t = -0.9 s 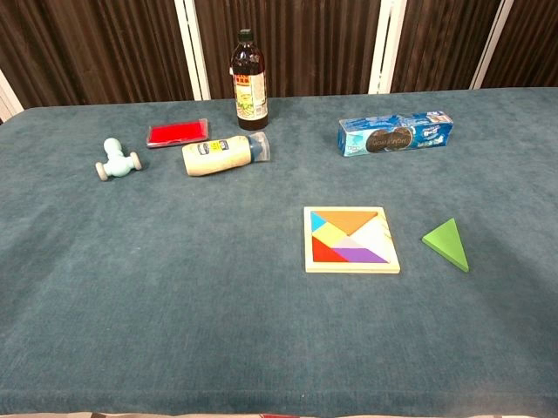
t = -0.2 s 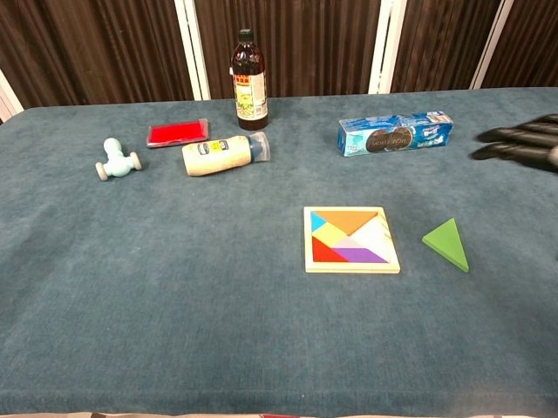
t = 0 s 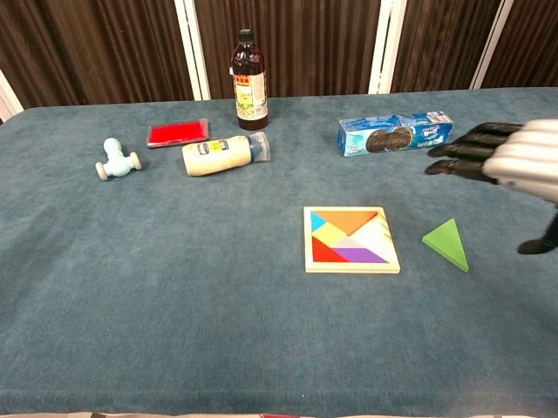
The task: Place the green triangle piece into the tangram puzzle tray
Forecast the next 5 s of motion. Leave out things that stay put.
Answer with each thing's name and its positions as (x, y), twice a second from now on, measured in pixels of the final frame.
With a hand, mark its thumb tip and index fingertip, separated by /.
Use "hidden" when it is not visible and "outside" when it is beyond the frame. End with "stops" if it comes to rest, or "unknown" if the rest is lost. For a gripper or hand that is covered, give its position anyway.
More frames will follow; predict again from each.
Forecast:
green triangle piece: (447, 244) (447, 244) (445, 243) (440, 235) (419, 208) (384, 210) (372, 220) (368, 226) (367, 231) (369, 238) (368, 237)
five-fingered robot hand: (520, 249)/(426, 172) (487, 253)/(425, 211) (464, 251)/(420, 223) (459, 243)/(427, 220) (436, 218)/(407, 193) (400, 220)/(374, 194) (388, 227)/(361, 203) (384, 232)/(358, 207) (384, 237)/(357, 213) (386, 243)/(357, 220) (387, 245)/(353, 218)

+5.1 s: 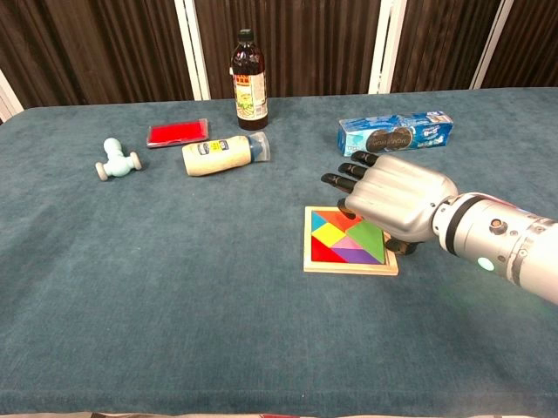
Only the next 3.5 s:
five-fingered robot hand: (387, 245)/(352, 217) (395, 237)/(344, 199) (421, 290)/(354, 250) (431, 293)/(364, 253) (438, 292)/(372, 251) (444, 264)/(381, 217) (427, 252)/(371, 208) (424, 258)/(369, 216)

